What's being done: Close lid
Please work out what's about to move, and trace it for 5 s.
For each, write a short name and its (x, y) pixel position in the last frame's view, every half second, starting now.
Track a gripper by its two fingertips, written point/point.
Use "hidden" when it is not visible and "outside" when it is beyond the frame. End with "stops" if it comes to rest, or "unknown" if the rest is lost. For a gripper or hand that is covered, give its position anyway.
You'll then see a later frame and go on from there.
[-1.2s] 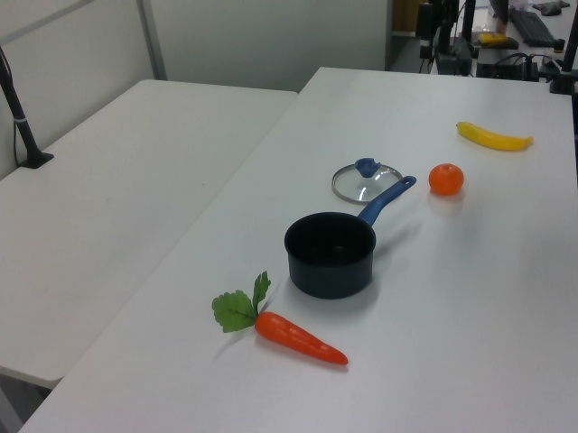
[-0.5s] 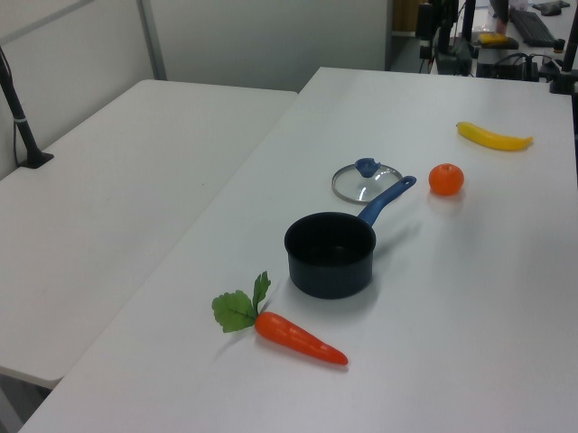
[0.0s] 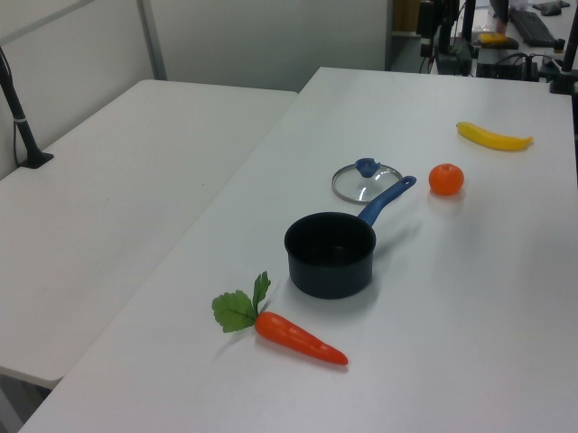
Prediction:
gripper: (444, 46)/(427, 57) (444, 46)/(427, 57) (442, 50)/(425, 61) (434, 53)/(416, 63) (412, 88)/(389, 98) (392, 123)/(367, 134) (392, 148)/(367, 160) (385, 153)/(359, 165) (382, 161)/(359, 172) (382, 164)/(360, 174) (380, 167)/(362, 175)

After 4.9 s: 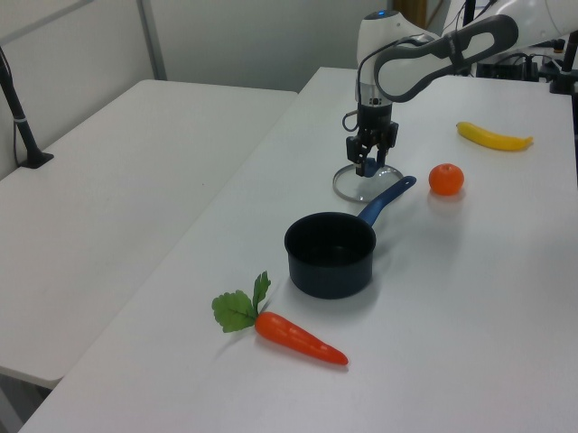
glass lid with blue knob: (368, 181) (368, 179) (378, 144) (375, 129) (360, 153) (350, 188) (342, 207) (332, 232) (331, 236) stops
gripper: (381, 166)/(361, 175) (379, 167)/(362, 174) (390, 130)/(372, 137) (387, 112)/(369, 119) (369, 138)/(351, 146) (361, 170)/(341, 182) (349, 186)/(329, 198) (342, 214)/(324, 228) (341, 218)/(322, 232) (339, 221)/(319, 234) (342, 208)/(311, 228)

